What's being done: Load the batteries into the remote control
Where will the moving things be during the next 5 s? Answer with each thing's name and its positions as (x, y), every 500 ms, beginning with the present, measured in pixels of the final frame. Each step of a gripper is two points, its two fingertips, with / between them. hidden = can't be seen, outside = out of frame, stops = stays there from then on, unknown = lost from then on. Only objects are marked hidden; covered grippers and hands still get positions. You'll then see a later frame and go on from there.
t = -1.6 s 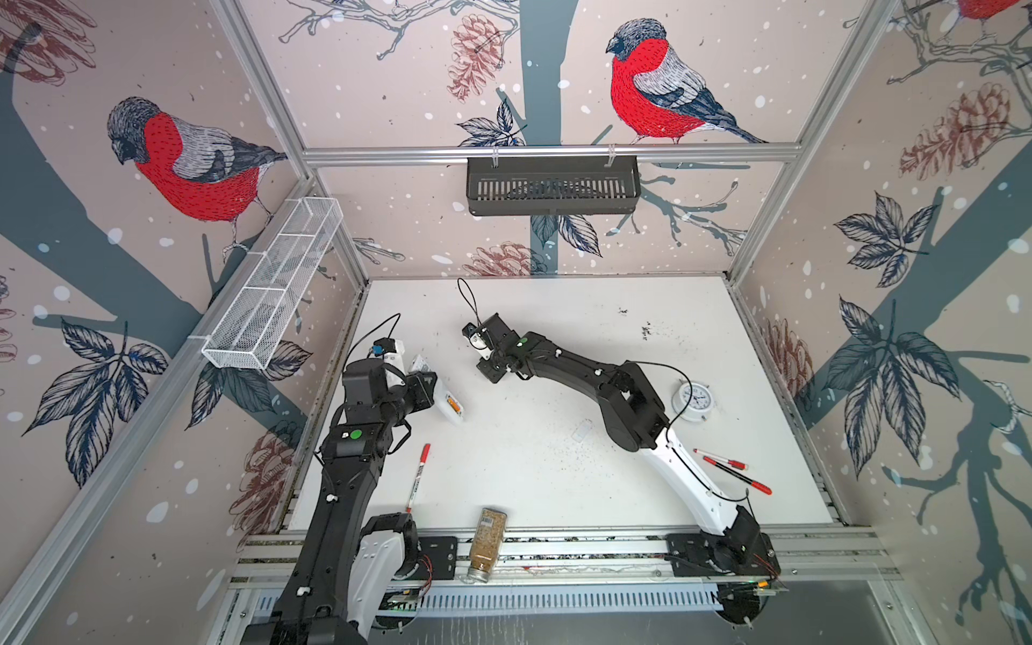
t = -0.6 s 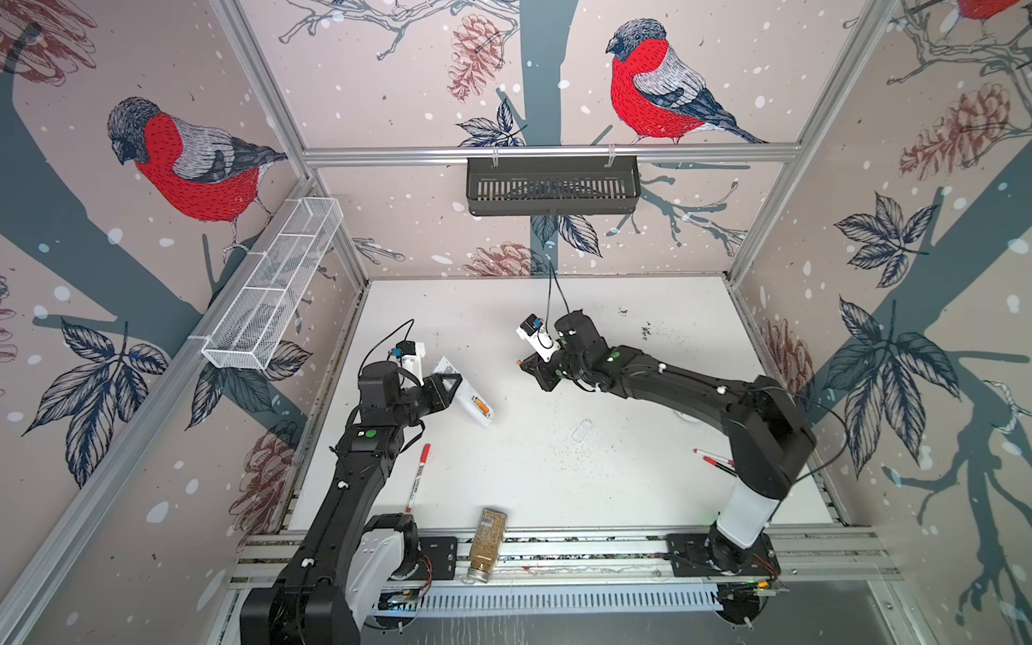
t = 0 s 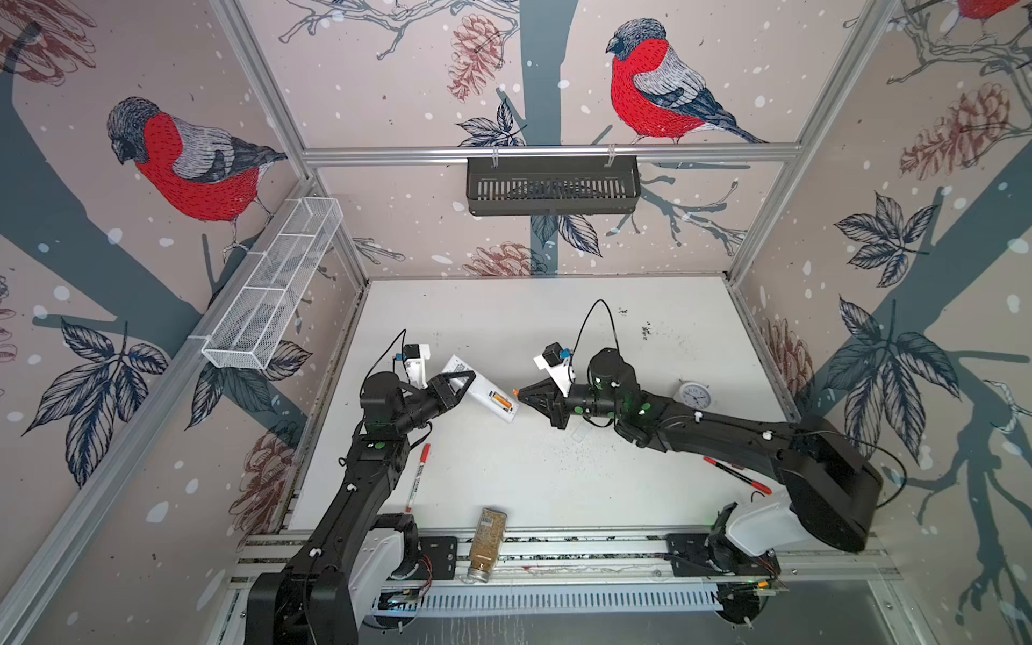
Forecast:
orange battery: (519, 393) (511, 396) (506, 399) (509, 404) (512, 411) (514, 417) (512, 414) (508, 408) stops
robot's right gripper: (519, 396)/(520, 394) (506, 400)/(507, 398) (506, 404)/(507, 400) (511, 405)/(517, 388) (506, 399)/(510, 379) (503, 411)/(508, 395) (505, 414)/(510, 400) (512, 417)/(517, 404) (508, 407)/(512, 395) (520, 403)/(528, 390) (552, 402)/(573, 392)

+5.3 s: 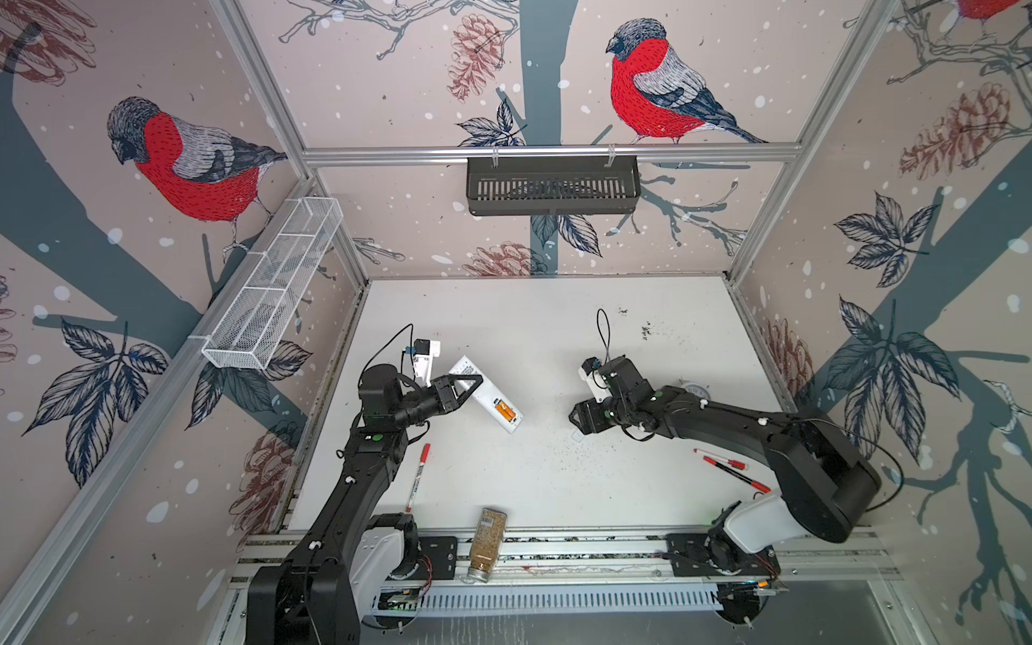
white remote control: (485, 393) (505, 411) (516, 418) stops
orange battery: (505, 411) (520, 427) (530, 434) (531, 433) (529, 431) (529, 431) (529, 431) hidden hidden hidden hidden
white battery cover: (579, 427) (579, 427) (579, 427) (578, 419) (577, 404) (577, 400) (576, 398) hidden hidden hidden hidden
robot's left gripper: (478, 379)/(481, 378) (500, 397)/(503, 395) (508, 405)/(512, 402) (505, 409)/(516, 399) (487, 395)/(513, 385) (542, 402)/(558, 404) (567, 402)/(568, 402) (568, 390)/(569, 390) (565, 388)/(567, 389) (577, 402)/(586, 406) (571, 398)/(609, 416)
robot's right gripper: (570, 415)/(592, 407) (583, 420)/(594, 417) (586, 417)/(589, 416) (586, 409)/(588, 408) (584, 398)/(586, 397) (579, 392)/(580, 391) (584, 390)/(586, 389) (591, 383)/(618, 375) (624, 382)/(654, 384) (638, 381)/(668, 386) (635, 384)/(664, 390)

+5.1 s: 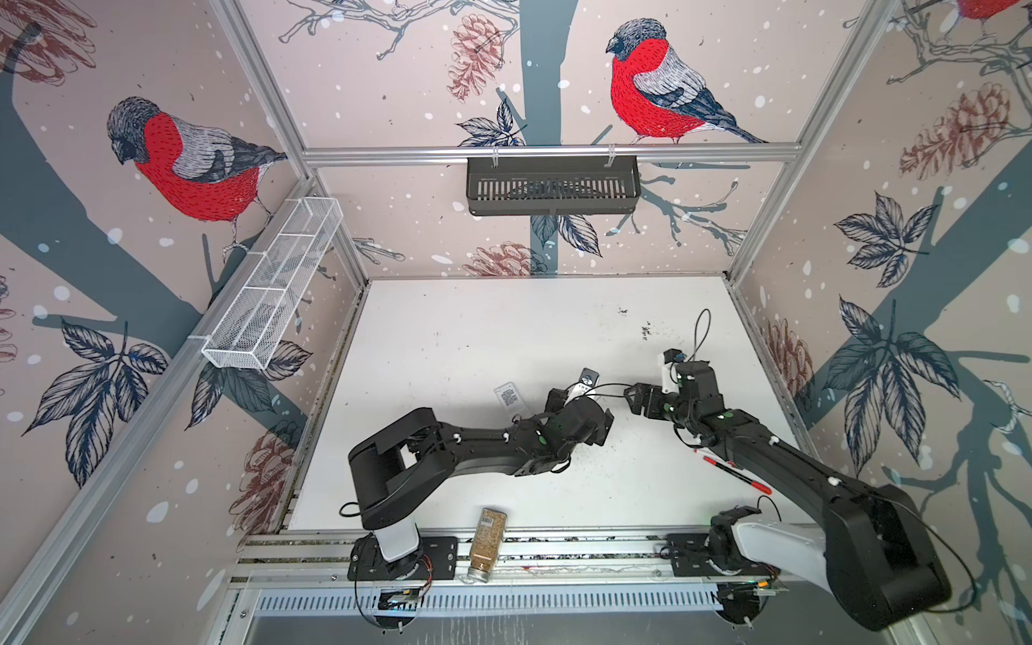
robot's left gripper: (568, 392)/(606, 410) (505, 375)/(545, 382) (483, 396)/(522, 398) (478, 400)/(516, 401) (471, 400)/(509, 400) (465, 392)/(504, 390) (464, 394)/(504, 399) stops
robot's right gripper: (626, 390)/(654, 394) (581, 403)/(607, 404) (559, 401)/(581, 396) (568, 401)/(576, 398) (555, 408)/(563, 403) (526, 417)/(533, 412) (522, 414)/(529, 409) (521, 421)/(528, 416) (520, 424)/(528, 418) (519, 427)/(532, 417) (523, 416)/(543, 403)

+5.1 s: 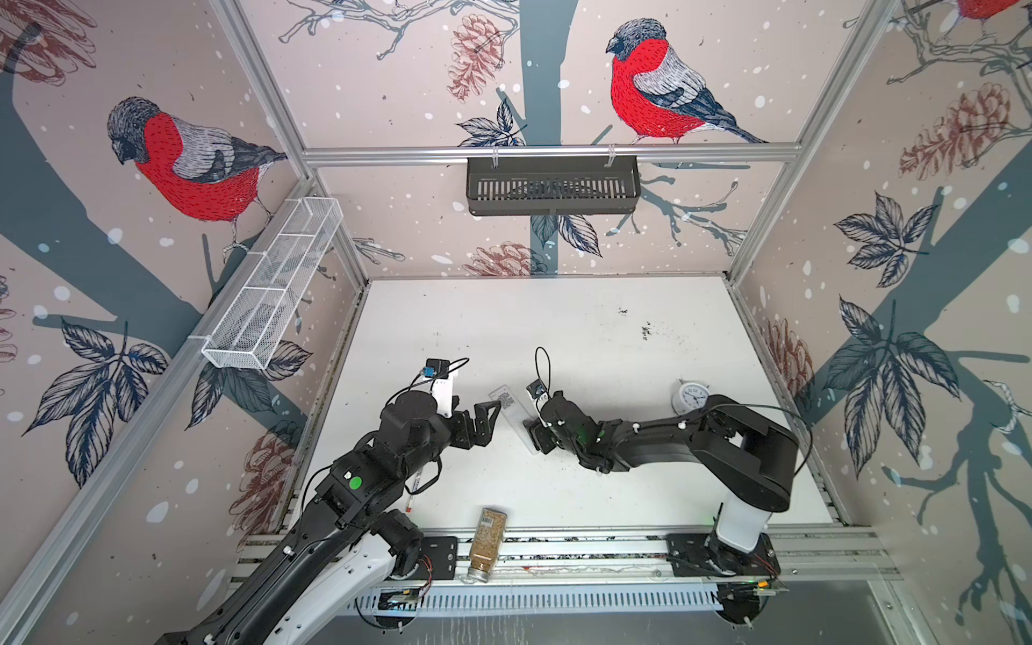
white remote control: (518, 419) (518, 419) (518, 420) (519, 421) (528, 409) (538, 404) (545, 407) (545, 413) stops
robot's left gripper: (459, 398)/(499, 403) (458, 398)/(498, 403) (456, 396)/(496, 401) (455, 396)/(495, 401) (466, 398)/(504, 404) (503, 388)/(532, 401) (522, 386)/(539, 414) (533, 390)/(542, 421) (541, 398)/(544, 423) (541, 400)/(544, 420) (537, 395)/(544, 412)
robot's right gripper: (524, 420)/(543, 407) (527, 422)/(551, 404) (517, 431)/(545, 406) (513, 437)/(536, 415) (526, 431)/(540, 419) (550, 399)/(560, 388) (562, 424)/(560, 408) (557, 443)/(551, 424) (557, 444)/(549, 425) (557, 446)/(549, 427) (565, 436)/(560, 403)

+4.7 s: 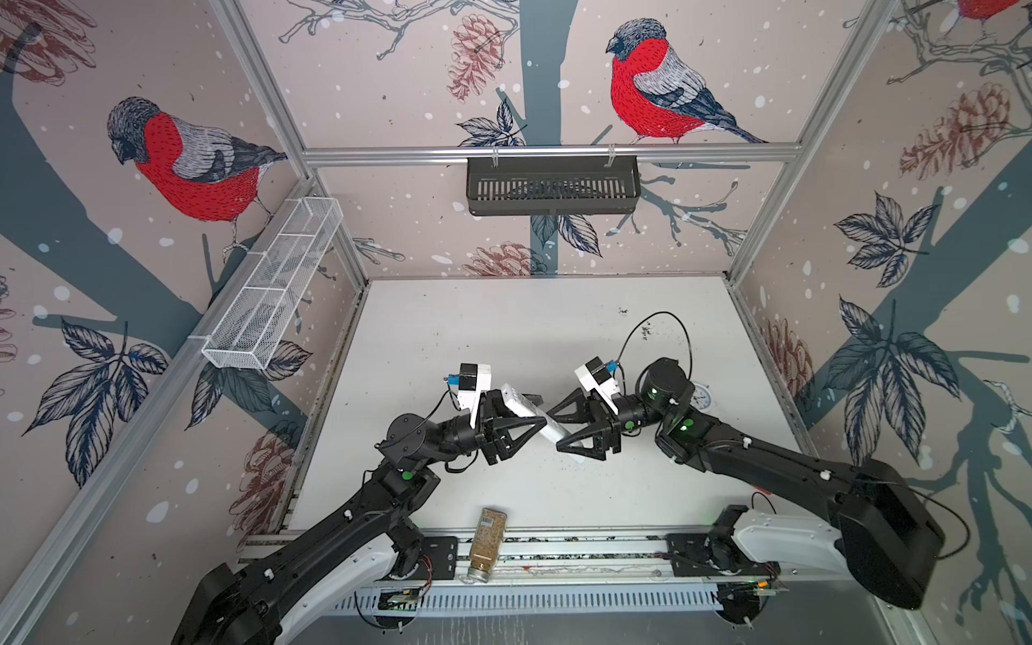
robot's left gripper: (541, 399)/(545, 419) (533, 396)/(543, 409) (529, 394)/(546, 397) (530, 385)/(549, 387) (528, 387)/(551, 389) (512, 370)/(548, 371) (429, 357)/(470, 351) (392, 382)/(434, 371) (381, 389)/(424, 376) (377, 376)/(420, 364) (381, 379)/(421, 368)
robot's right gripper: (558, 449)/(547, 421) (565, 422)/(571, 390) (572, 403)/(596, 383) (566, 421)/(590, 400) (569, 418)/(595, 399) (572, 410)/(600, 392) (592, 375)/(628, 363) (642, 357)/(684, 354) (663, 346)/(707, 348) (687, 355)/(730, 363) (691, 356)/(732, 366)

